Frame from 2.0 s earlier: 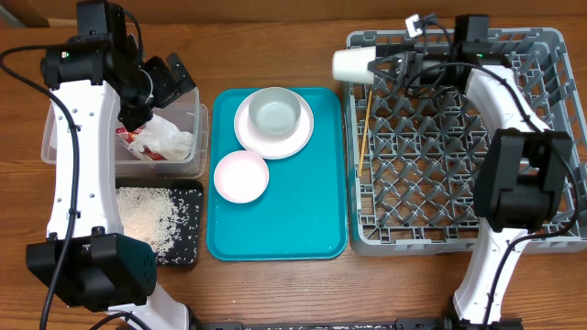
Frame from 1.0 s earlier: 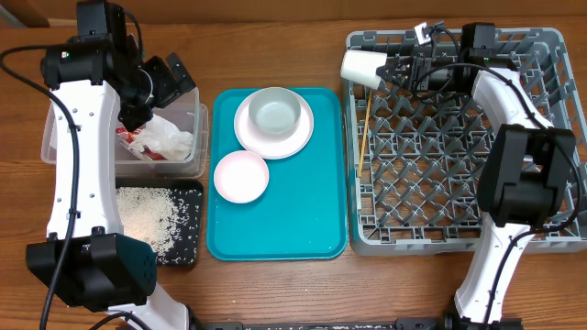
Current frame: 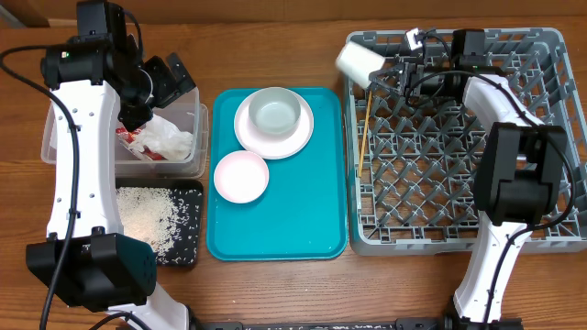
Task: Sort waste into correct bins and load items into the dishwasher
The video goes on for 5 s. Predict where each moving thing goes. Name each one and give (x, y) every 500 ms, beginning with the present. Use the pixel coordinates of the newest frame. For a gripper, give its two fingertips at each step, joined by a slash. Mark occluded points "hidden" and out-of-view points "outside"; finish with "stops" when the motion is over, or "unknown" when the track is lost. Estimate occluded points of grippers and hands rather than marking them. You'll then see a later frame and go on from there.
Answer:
white cup: (360, 64) (367, 65) (369, 76) (367, 84) stops
wooden chopstick: (365, 134) (365, 134) (368, 139) (371, 145) stops
robot's right gripper: (370, 79)/(370, 79) (372, 86)/(372, 86) (373, 93)/(376, 94) (393, 85)/(396, 86) (335, 110)/(339, 108) (260, 155)/(267, 148) (238, 198)/(244, 189) (223, 206)/(228, 195) (227, 209)/(231, 198) (230, 202)/(232, 196) (237, 206)/(239, 200)

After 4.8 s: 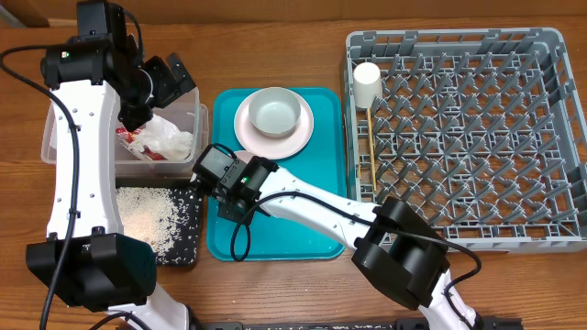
small pink bowl: (241, 177) (241, 177) (248, 175) hidden (331, 105) (364, 100) (376, 105) (369, 107) (375, 114) (386, 130) (391, 136)
robot's right gripper: (235, 205)/(237, 199) (238, 207)/(240, 201) (246, 205)/(247, 202) (250, 205)/(250, 205) (280, 134)/(280, 134) (394, 85)/(394, 85) (385, 104)/(385, 104) (381, 111)/(381, 111) (386, 111)/(386, 111) (420, 105)/(418, 106) (429, 96)/(435, 101)

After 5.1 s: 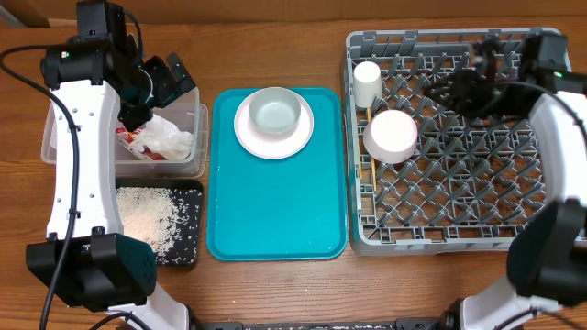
grey bowl: (274, 112) (274, 112) (274, 112) (274, 112) (275, 112) (279, 113) (280, 112) (315, 126) (348, 156) (379, 179) (393, 177)
robot's right gripper: (421, 92)/(429, 95) (293, 130)/(309, 117) (257, 140)/(269, 127) (256, 133)/(262, 123) (260, 139)/(266, 130) (264, 135)/(264, 134) (266, 135)/(266, 135) (303, 144)/(303, 144) (365, 151)/(365, 151) (397, 166)/(396, 166) (407, 167)/(407, 167)

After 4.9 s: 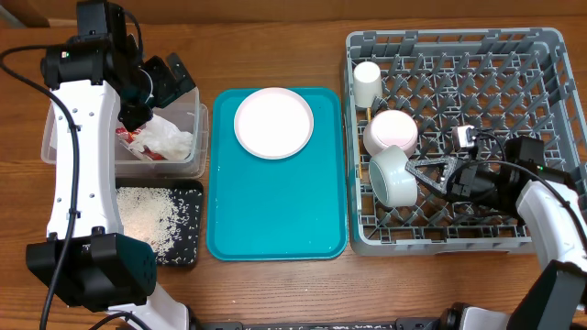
grey bowl: (393, 177) (393, 180) (392, 183) (392, 185) (386, 191) (383, 194) (391, 203) (392, 210) stops
robot's right gripper: (407, 167)/(407, 167) (407, 168)/(407, 168) (407, 167)/(407, 167) (407, 167)/(407, 167) (402, 170)/(402, 170) (398, 178)/(398, 178) (398, 175)/(398, 178) (425, 151)/(425, 154) (438, 114)/(441, 120) (357, 118)/(377, 114) (292, 133)/(329, 119)

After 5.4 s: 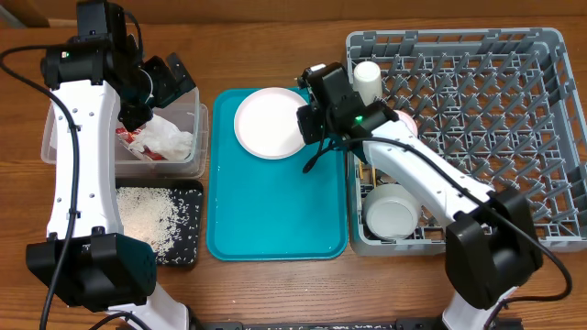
pink plate: (273, 123) (273, 123) (273, 123) (273, 123) (273, 130) (325, 70) (448, 70) hidden hidden hidden hidden
robot's right gripper: (302, 118)/(314, 114) (299, 116)/(311, 112) (305, 117)/(319, 113) (307, 124)/(317, 121) (309, 122)/(309, 122) (358, 56)/(358, 56) (531, 64)/(531, 64) (512, 88)/(512, 88) (479, 102)/(480, 102) (465, 100)/(466, 100) (456, 107)/(457, 107)

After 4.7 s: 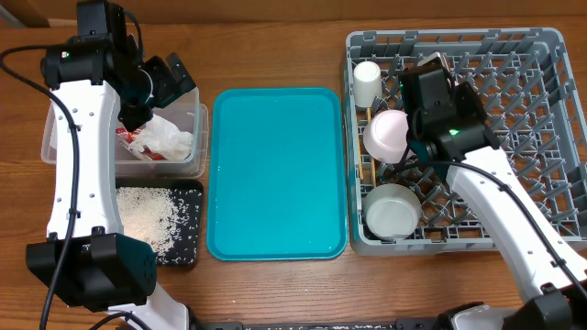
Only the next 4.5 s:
robot's right gripper: (460, 102)/(460, 102) (446, 110)/(457, 105) (431, 91)/(476, 71) (379, 90)/(426, 73) (337, 100)/(383, 86) (336, 101)/(381, 87) (349, 96)/(399, 82) (442, 94)/(511, 88) (489, 158)/(561, 155) (449, 170)/(503, 169)

